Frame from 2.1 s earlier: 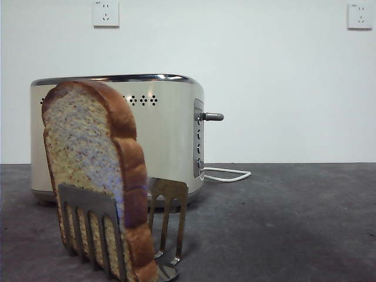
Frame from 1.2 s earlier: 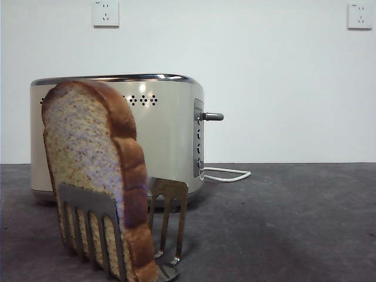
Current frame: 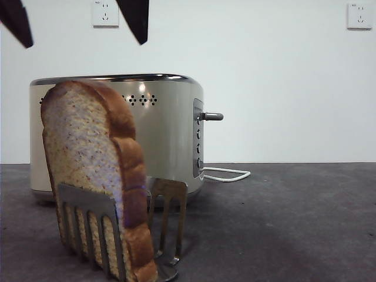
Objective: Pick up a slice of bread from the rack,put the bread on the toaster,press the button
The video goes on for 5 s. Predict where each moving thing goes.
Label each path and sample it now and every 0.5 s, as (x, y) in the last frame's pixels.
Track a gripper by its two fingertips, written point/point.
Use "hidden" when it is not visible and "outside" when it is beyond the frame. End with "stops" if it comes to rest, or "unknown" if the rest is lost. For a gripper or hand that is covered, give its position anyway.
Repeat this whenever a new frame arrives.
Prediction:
slice of bread: (97, 178) (97, 178) (97, 178) (97, 178) (95, 178) (92, 175) (87, 123) (102, 27) (114, 4) (93, 16) (97, 31)
left gripper: (29, 46)/(143, 43) (31, 89)/(144, 88) (42, 107)/(135, 105) (53, 109)/(103, 108) (67, 110)/(86, 108) (70, 106)/(83, 105) (58, 61)/(71, 59) outside outside outside outside

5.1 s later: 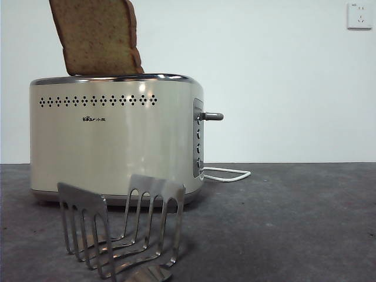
slice of bread: (98, 33) (106, 37) (110, 59) (115, 81) (113, 87) (112, 89) (113, 90) (113, 90) (113, 90) (113, 90) (113, 96)
left gripper: outside (95, 1)/(99, 1) (102, 26)/(107, 25) (111, 51)/(115, 49) (112, 58)/(119, 56) (103, 39)/(115, 31) outside outside outside outside outside
right gripper: outside outside outside outside outside outside outside (251, 18)/(251, 21) (232, 56)/(234, 59) (221, 86)/(222, 89) (214, 112)/(215, 115)

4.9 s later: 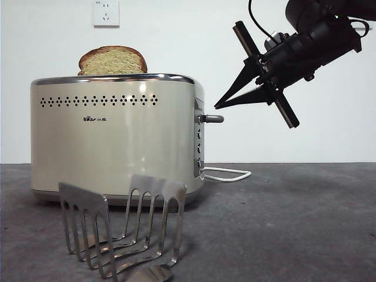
slice of bread: (113, 90) (113, 116) hidden hidden hidden (111, 110) (110, 90) stops
gray toaster lever: (213, 119) (213, 145) (213, 155) (213, 155) (213, 153) (213, 141) (213, 121) stops
right gripper: (214, 106)/(216, 109) (212, 138)/(213, 141) (208, 147)/(209, 150) (208, 147)/(209, 150) (210, 146)/(211, 149) (218, 123)/(219, 126) (222, 73)/(223, 76) outside outside outside outside

